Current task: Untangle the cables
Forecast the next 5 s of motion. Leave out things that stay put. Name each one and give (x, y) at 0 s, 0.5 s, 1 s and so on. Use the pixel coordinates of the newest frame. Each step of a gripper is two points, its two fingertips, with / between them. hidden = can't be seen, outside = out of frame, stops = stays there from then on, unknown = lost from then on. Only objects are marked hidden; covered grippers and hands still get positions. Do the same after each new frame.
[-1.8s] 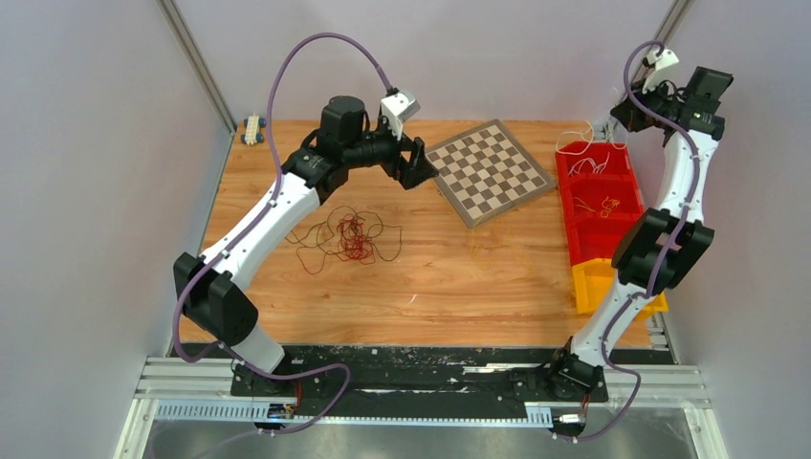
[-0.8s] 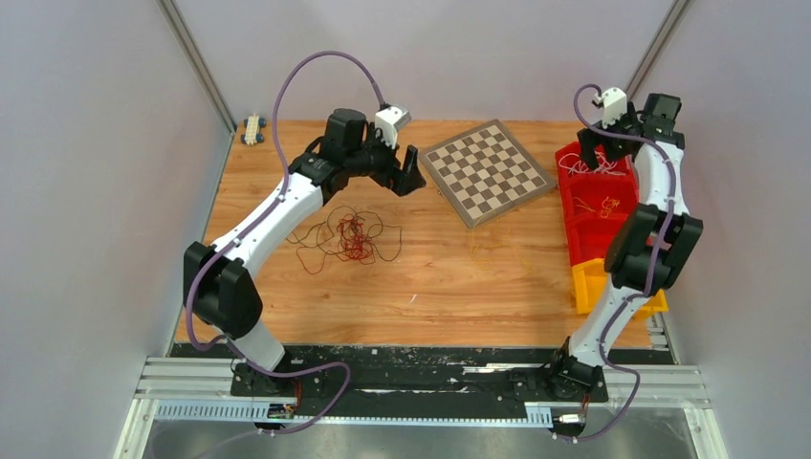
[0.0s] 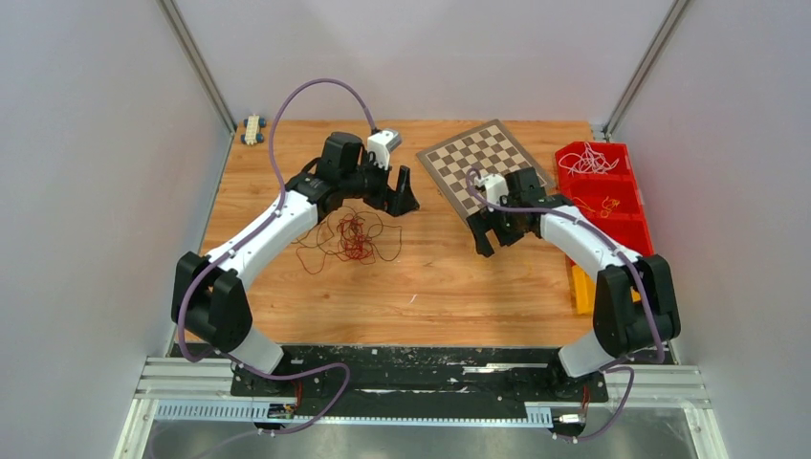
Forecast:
yellow cable: (485, 242) (485, 242) (507, 231) (579, 198) (600, 200) stops
robot's left gripper: (395, 194)/(418, 206) (393, 201)/(417, 212) (391, 203)/(415, 215) (403, 203)/(423, 216) (404, 205)/(423, 217) (406, 206)/(425, 217) (405, 205)/(425, 216) (405, 205)/(425, 215) (364, 202)/(386, 211) (321, 225)/(340, 227) (344, 248)/(354, 248)
robot's right gripper: (478, 250)/(506, 233) (467, 258)/(496, 245) (495, 241)/(496, 241) (572, 160)/(573, 159) (591, 192)/(591, 191) (597, 212)/(598, 210) (592, 212)/(595, 209) (595, 201)/(607, 188) (569, 183)/(589, 162) (422, 226)/(433, 210) (364, 241)/(375, 228)

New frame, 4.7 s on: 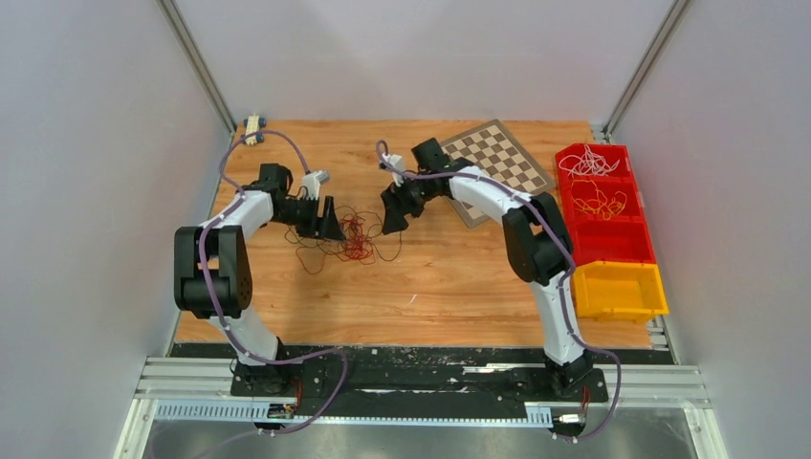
red cable: (355, 236) (341, 216) (327, 196) (306, 169) (280, 135) (320, 170) (350, 193) (347, 188) (343, 182) (335, 155) (389, 188)
red cable: (357, 240) (344, 223) (331, 205) (312, 181) (289, 151) (325, 183) (355, 206) (354, 202) (354, 197) (354, 176) (405, 212)
dark brown cable: (327, 241) (320, 236) (313, 230) (302, 217) (296, 187) (330, 207) (353, 223) (351, 220) (349, 217) (348, 201) (370, 197)
dark brown cable: (369, 237) (361, 225) (353, 212) (340, 195) (319, 177) (339, 201) (362, 218) (362, 215) (361, 212) (362, 194) (389, 197)
robot's left gripper: (333, 238)/(347, 239) (350, 252)/(353, 252) (335, 222)/(335, 222) (279, 135)/(279, 135) (240, 61)/(240, 61) (319, 145)/(319, 145) (337, 158)/(337, 158) (340, 162)/(340, 162) (310, 156)/(310, 156) (297, 119)/(297, 119) (244, 36)/(246, 37)
robot's right gripper: (386, 230)/(397, 216) (366, 259)/(375, 248) (379, 243)/(380, 242) (392, 237)/(392, 236) (393, 238)/(393, 237) (379, 215)/(389, 192) (354, 182)/(365, 160) (350, 189)/(350, 188) (379, 189)/(379, 188) (390, 183)/(390, 182) (422, 207)/(423, 206)

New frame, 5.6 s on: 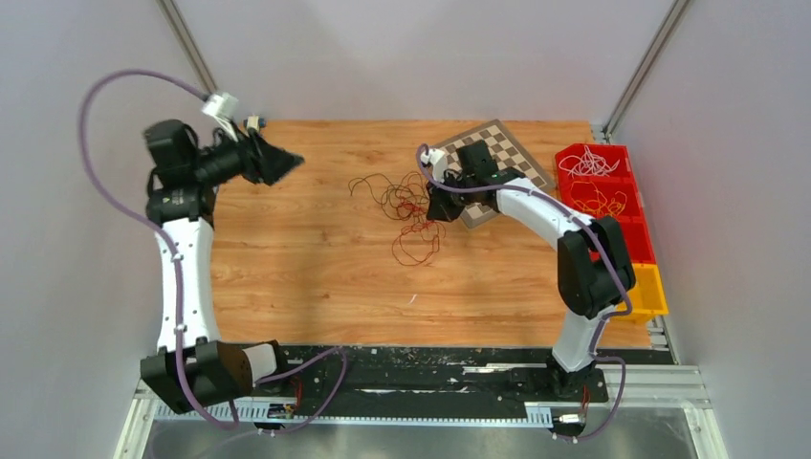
red cable: (413, 210) (409, 226) (406, 241) (407, 241) (409, 240) (404, 210) (398, 191) (358, 111) (382, 105) (385, 113) (380, 125)
red cable: (417, 236) (415, 241) (413, 247) (414, 245) (414, 243) (405, 229) (404, 243) (420, 252) stops
dark brown cable: (384, 195) (380, 219) (375, 243) (378, 246) (380, 247) (389, 245) (372, 260) (375, 247) (383, 255) stops
dark brown cable: (403, 203) (399, 224) (396, 246) (397, 247) (399, 247) (398, 234) (389, 248) (399, 250) (405, 253) stops
robot's left gripper: (286, 150)/(303, 156) (346, 203)/(357, 216) (386, 219)/(390, 242) (364, 214)/(368, 241) (383, 246)/(382, 260) (395, 209)/(395, 209) (393, 143)/(393, 143) (343, 32)/(343, 32) (372, 55)/(372, 55) stops
robot's right gripper: (427, 218)/(427, 218) (410, 214)/(410, 213) (412, 218)/(412, 217) (415, 213)/(415, 212) (417, 212)/(417, 211) (430, 185)/(432, 183) (423, 213)/(425, 212) (427, 231)/(442, 219) (397, 194)/(407, 163) (373, 200)/(388, 179) (382, 185)/(396, 154)

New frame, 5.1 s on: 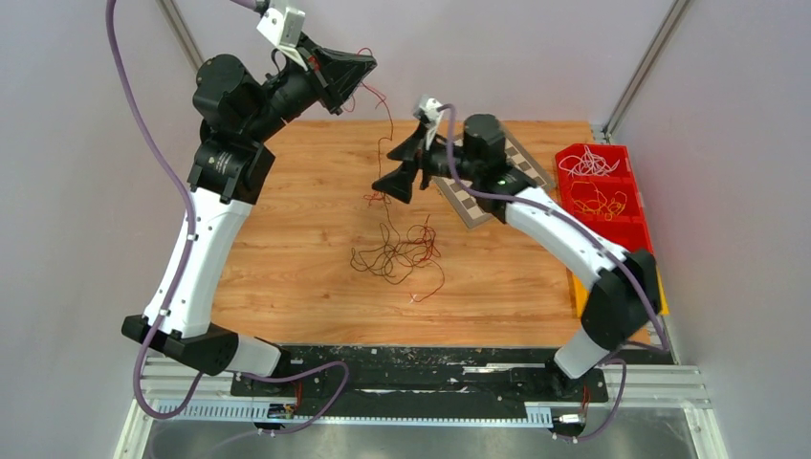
red cable: (379, 127) (363, 102) (356, 101) (330, 89) (300, 99) (393, 162) (408, 179) (428, 190) (469, 180) (507, 177) (587, 209)
dark brown cable: (381, 256) (366, 262) (371, 257) stops
robot's left gripper: (375, 58)/(375, 58) outside outside outside outside (385, 69)/(385, 69) (422, 110)/(422, 110) (406, 88)/(406, 88) (390, 146)/(390, 146) (451, 171)/(460, 185) (395, 188)/(407, 212)
robot's right gripper: (372, 185)/(387, 157) (385, 237)/(388, 233) (401, 256)/(405, 252) (414, 258)/(424, 248) (403, 204)/(416, 180) (402, 151)/(415, 114) (395, 156)/(402, 121) (400, 173)/(400, 172) (435, 127)/(436, 126) (494, 116)/(494, 116) (589, 177)/(590, 176)

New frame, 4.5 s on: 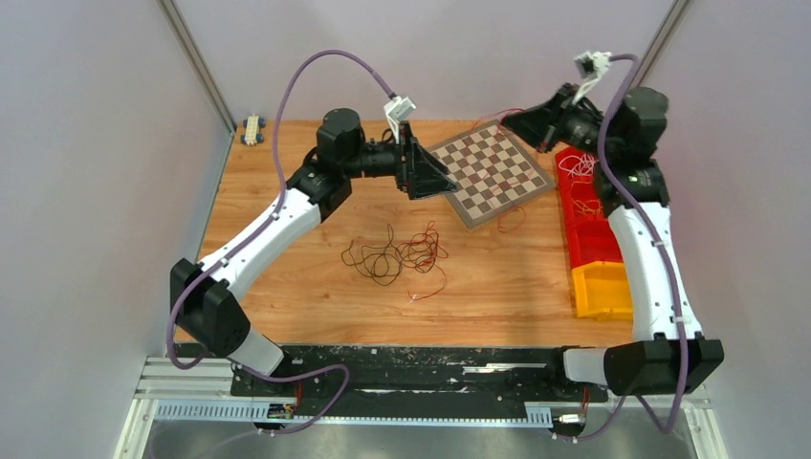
red cable: (509, 176) (592, 211) (599, 227) (606, 238) stops
robot's left gripper: (447, 170)/(456, 184) (395, 190)/(406, 214) (392, 203)/(404, 226) (392, 202)/(405, 224) (394, 204)/(408, 223) (392, 208)/(406, 226) (386, 216)/(402, 234) (375, 241)/(388, 247) (381, 223)/(392, 225) (340, 256)/(355, 250) (355, 251)/(358, 250)
robot's right gripper: (502, 118)/(503, 117) (589, 179)/(590, 178) (592, 192)/(593, 191) (604, 233)/(605, 232) (615, 242)/(617, 237) (614, 239)/(628, 218) (576, 264)/(587, 243) (466, 244)/(473, 230) (438, 238)/(447, 232) (385, 241)/(396, 229) (390, 238)/(393, 236)

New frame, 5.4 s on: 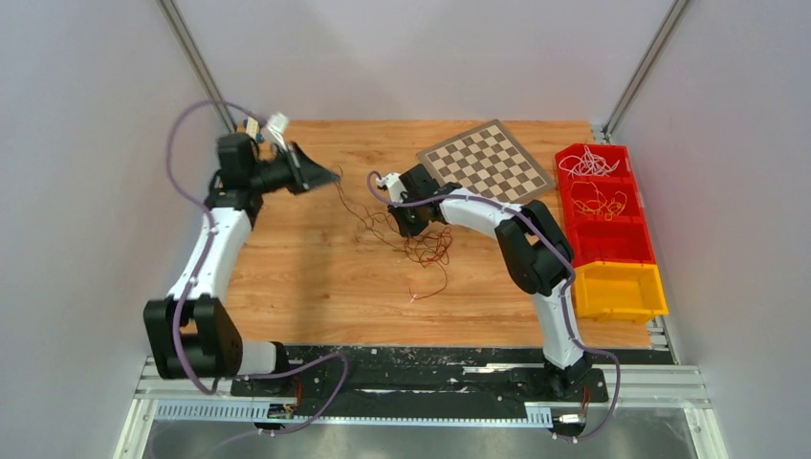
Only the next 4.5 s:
dark brown cable: (370, 216) (321, 129) (346, 139) (389, 180) (406, 204) (408, 209) (442, 191) (555, 224) (618, 285) (629, 289)
robot's left gripper: (339, 178)/(339, 178) (275, 53)/(275, 53) (315, 73)/(315, 73) (375, 142)/(375, 142) (392, 149)/(392, 149) (392, 126)/(392, 126) (402, 163)/(402, 163) (429, 207)/(436, 222) (414, 225)/(422, 241) (409, 231)/(418, 248)
robot's right gripper: (404, 234)/(405, 234) (413, 231)/(413, 231) (421, 236)/(437, 214) (395, 195)/(403, 157) (382, 206)/(382, 175) (377, 196)/(377, 189) (426, 168)/(426, 167) (543, 191)/(543, 190) (591, 255)/(591, 254) (613, 262)/(614, 261)

